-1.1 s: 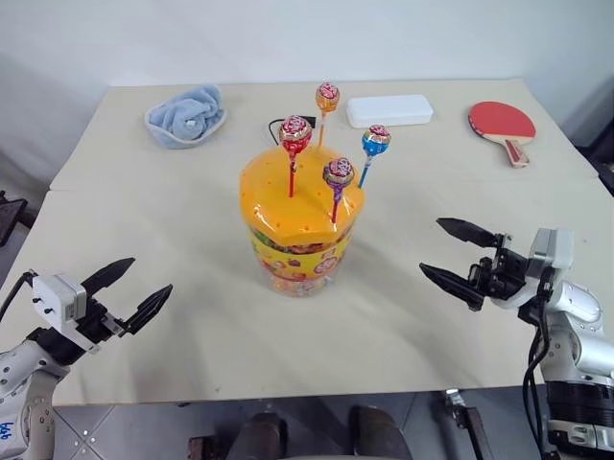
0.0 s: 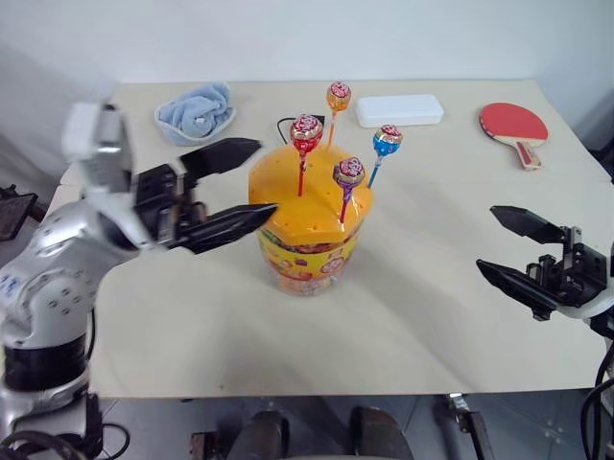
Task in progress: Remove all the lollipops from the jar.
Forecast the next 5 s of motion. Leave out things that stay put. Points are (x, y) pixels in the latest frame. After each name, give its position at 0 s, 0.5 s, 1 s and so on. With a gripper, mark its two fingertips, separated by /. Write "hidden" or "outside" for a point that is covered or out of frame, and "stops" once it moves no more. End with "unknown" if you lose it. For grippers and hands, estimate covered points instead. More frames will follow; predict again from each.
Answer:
red lollipop: (305, 152) (299, 145) (296, 135) (129, 151) (94, 274) (110, 266) (119, 268) hidden hidden hidden hidden
blue lollipop: (384, 152) (382, 152) (386, 150) (378, 151) (390, 152) (379, 151) (373, 151) (388, 130) (443, 77) (481, 231) (492, 247)
purple lollipop: (347, 187) (348, 187) (353, 188) (345, 186) (354, 186) (343, 186) (337, 187) (332, 188) (336, 187) (319, 186) (342, 186)
orange lollipop: (337, 111) (336, 111) (338, 110) (333, 109) (343, 110) (331, 109) (324, 109) (317, 109) (318, 108) (304, 107) (321, 106)
left gripper: (262, 145)/(279, 205) (303, 154)/(315, 193) (313, 153)/(319, 160) (155, 167)/(159, 171) (107, 288)/(117, 292) (119, 257)/(139, 279) (151, 200)/(169, 248) (188, 189)/(203, 238) (188, 193)/(203, 244) (218, 219)/(225, 278) (223, 222)/(227, 283)
right gripper: (490, 209)/(476, 262) (496, 196)/(481, 257) (497, 185)/(481, 252) (481, 175)/(470, 241) (448, 203)/(439, 260) (447, 193)/(438, 248) (421, 154)/(412, 209) (387, 116)/(377, 151) (431, 79)/(425, 89) (482, 233)/(478, 237) (502, 250)/(488, 262)

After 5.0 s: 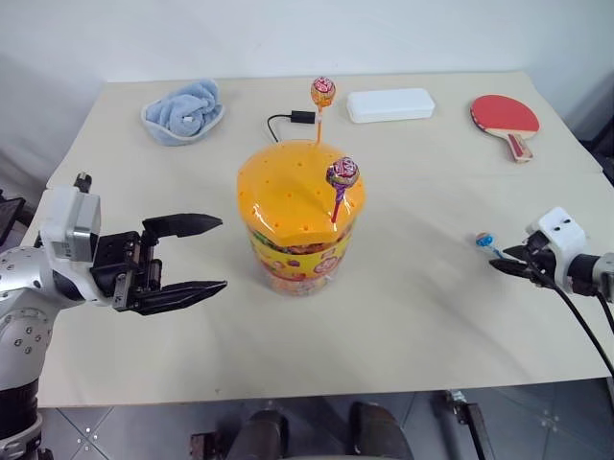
purple lollipop: (342, 186) (339, 185) (337, 186) (365, 171) (490, 150) (508, 247) (510, 246) hidden hidden hidden (505, 243)
orange lollipop: (321, 106) (326, 107) (324, 107) (318, 107) (315, 105) (304, 105) (307, 105) (303, 105) (300, 105) (376, 110) (496, 166)
left gripper: (223, 222)/(227, 283) (165, 222)/(178, 268) (174, 221)/(187, 268) (188, 220)/(201, 270) (213, 225)/(222, 284) (215, 229)/(222, 288) (200, 221)/(211, 278) (185, 210)/(202, 261) (170, 198)/(194, 245) (192, 210)/(210, 263) (224, 232)/(232, 293)
right gripper: (502, 250)/(488, 262) (462, 183)/(454, 223) (351, 177)/(344, 219) (353, 185)/(351, 193) (482, 160)/(477, 166) (517, 246)/(505, 260) (499, 219)/(474, 247) (404, 161)/(383, 187) (310, 104)/(293, 126) (368, 107)/(360, 116) (493, 160)/(489, 165)

